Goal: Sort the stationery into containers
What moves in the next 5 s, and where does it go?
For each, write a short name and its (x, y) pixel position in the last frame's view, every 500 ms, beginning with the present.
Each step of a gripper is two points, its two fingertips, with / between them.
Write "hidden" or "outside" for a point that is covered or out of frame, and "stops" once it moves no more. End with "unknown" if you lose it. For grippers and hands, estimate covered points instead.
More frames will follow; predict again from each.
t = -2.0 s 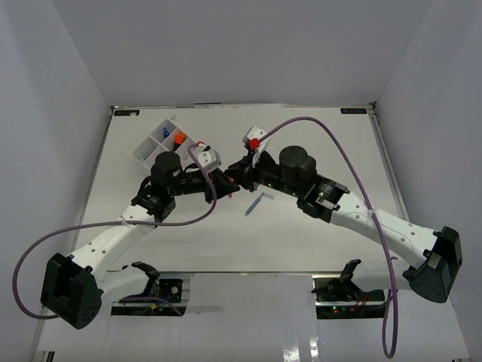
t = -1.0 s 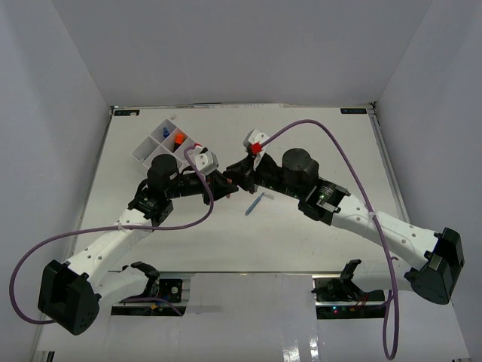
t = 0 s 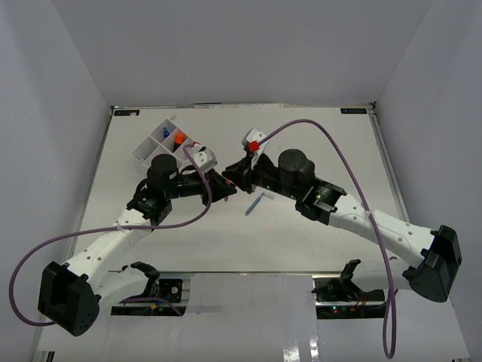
orange pen: (227, 187) (227, 196) (236, 192) (247, 186) (246, 185) (246, 186) (246, 184) (245, 183) (243, 182) (227, 173) hidden
robot's left gripper: (236, 187)/(237, 189) (235, 196)/(236, 197) (232, 189)/(237, 200) (232, 184)/(240, 198) (238, 171)/(246, 181) (242, 170)/(249, 179) (234, 171)/(243, 179) (242, 171)/(250, 178) (248, 175)/(249, 176) (216, 158)/(218, 159) (154, 138)/(156, 137)
robot's right gripper: (225, 172)/(227, 169) (224, 177)/(226, 174) (239, 174)/(241, 172) (241, 171)/(243, 169) (238, 170)/(240, 168) (241, 170)/(243, 168) (240, 167)/(243, 165) (240, 167)/(242, 165) (239, 166)/(243, 163) (262, 164)/(287, 155) (278, 193)/(301, 184)

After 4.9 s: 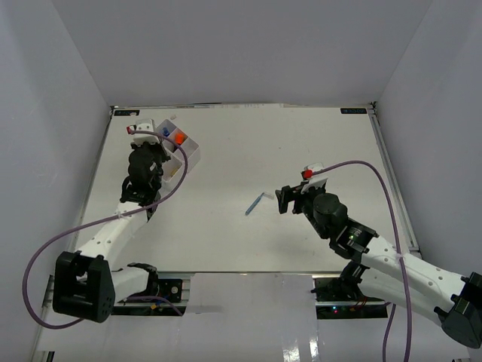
blue pen: (255, 204) (255, 204) (255, 204) (255, 204) (255, 204) (255, 204) (255, 204) (254, 203) (251, 201) (249, 198) (242, 174)
robot's left gripper: (157, 137)/(159, 137) (155, 145)/(157, 144) (150, 149)/(163, 147) (154, 141)/(177, 139) (201, 171)/(220, 176) (236, 203)/(252, 209) (241, 206)/(254, 210) (246, 204)/(253, 206) (249, 201)/(253, 202) (249, 200)/(250, 201) (239, 182)/(240, 183)
robot's right gripper: (277, 190)/(301, 182) (280, 192)/(304, 184) (279, 192)/(303, 184) (280, 197)/(303, 189) (278, 206)/(302, 200) (282, 206)/(307, 202) (287, 205)/(312, 202) (289, 206)/(314, 204) (288, 208)/(313, 205) (285, 208)/(309, 205) (268, 194)/(291, 188)

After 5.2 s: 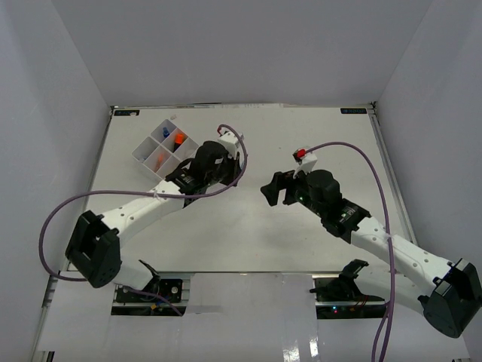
blue pen: (240, 161) (245, 171) (248, 174) (247, 173) (249, 171) (247, 172) (247, 171) (241, 166) (219, 162) (207, 158) (208, 159)
robot's left gripper: (241, 172)/(242, 173) (244, 175)/(245, 176) (247, 177)/(248, 178) (245, 176)/(247, 178) (247, 175)/(252, 185) (251, 183)/(253, 187) (252, 182)/(253, 184) (246, 177)/(248, 179) (224, 176)/(226, 177) (211, 172)/(213, 173) (212, 173)/(214, 174)
robot's right gripper: (262, 187)/(283, 181) (251, 171)/(266, 163) (247, 170)/(254, 166) (247, 168)/(248, 167) (248, 166)/(250, 165) (246, 167)/(247, 166) (245, 167)/(247, 166) (256, 173)/(274, 159) (266, 196)/(285, 185) (268, 197)/(279, 190) (265, 194)/(274, 187)

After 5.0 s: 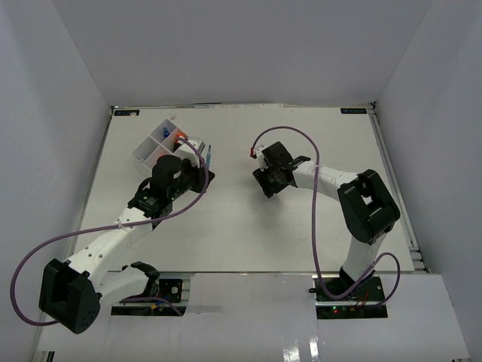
blue pen: (208, 159) (209, 159) (211, 162) (218, 169) (221, 172) (220, 172) (220, 172) (221, 171) (222, 162) stops
clear pen cap: (269, 196) hidden hidden (238, 143) (231, 144) (224, 150) (223, 155) (223, 156) (223, 149) (224, 151) hidden
robot's left gripper: (212, 173)/(214, 174) (212, 173)/(215, 174) (214, 174)/(216, 175) (224, 180)/(226, 181) (228, 183)/(229, 185) (228, 183)/(229, 185) (227, 183)/(228, 185) (229, 183)/(231, 185) (232, 173)/(233, 175) stops
robot's right gripper: (265, 193)/(274, 187) (265, 195)/(270, 191) (263, 191)/(265, 189) (243, 137)/(244, 135) (228, 140)/(229, 138) (221, 148)/(222, 146) (221, 152)/(222, 150) (220, 155)/(221, 153) (222, 161)/(227, 150) (231, 154)/(247, 131) (216, 143)/(234, 126)

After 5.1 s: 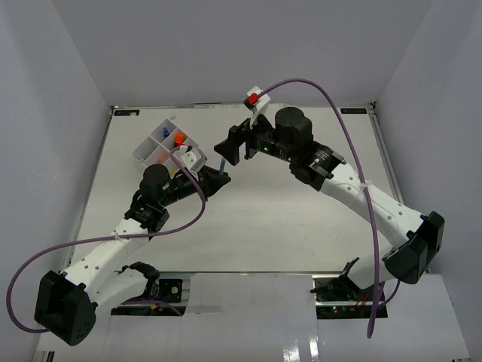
blue pen: (222, 164) (221, 164) (221, 164) (220, 163) (220, 160) (220, 159) (220, 160) (224, 167) (236, 184) (243, 190) (240, 186)
robot's left gripper: (229, 176)/(231, 177) (229, 174)/(230, 176) (228, 175)/(229, 177) (225, 171)/(227, 173) (224, 165)/(226, 167) (225, 163)/(227, 165) (224, 164)/(225, 166) (226, 170)/(227, 171) (223, 179)/(228, 185) (220, 184)/(233, 195) (230, 184)/(242, 192)
robot's right gripper: (215, 147)/(232, 131) (216, 148)/(225, 139) (216, 148)/(218, 145) (216, 147)/(218, 145) (218, 145)/(220, 143) (217, 145)/(220, 143) (218, 146)/(220, 143) (221, 148)/(224, 146) (231, 171)/(234, 169) (238, 172)/(240, 170) (235, 167)/(238, 165)

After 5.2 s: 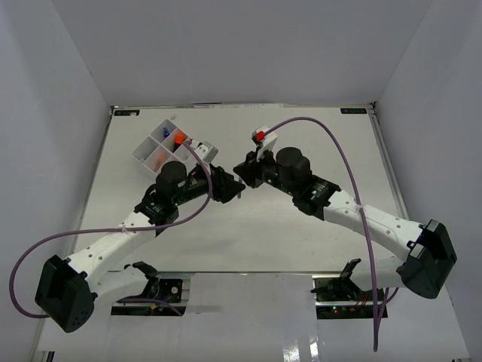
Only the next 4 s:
blue pen: (240, 185) (240, 185) (238, 185) (234, 185) hidden hidden hidden hidden (163, 161)
robot's left gripper: (234, 177)/(245, 185) (241, 176)/(247, 181) (244, 177)/(245, 178) (216, 166)/(218, 166) (156, 141)/(158, 141) (152, 145)/(154, 144) (144, 150)/(162, 147) (118, 142)/(146, 135) (120, 190)/(148, 184)
robot's right gripper: (234, 168)/(237, 166) (234, 168)/(236, 166) (234, 167)/(240, 163) (267, 157)/(290, 149) (279, 186)/(302, 176) (283, 190)/(305, 179) (289, 193)/(312, 183) (321, 185)/(349, 180) (346, 190)/(375, 189)

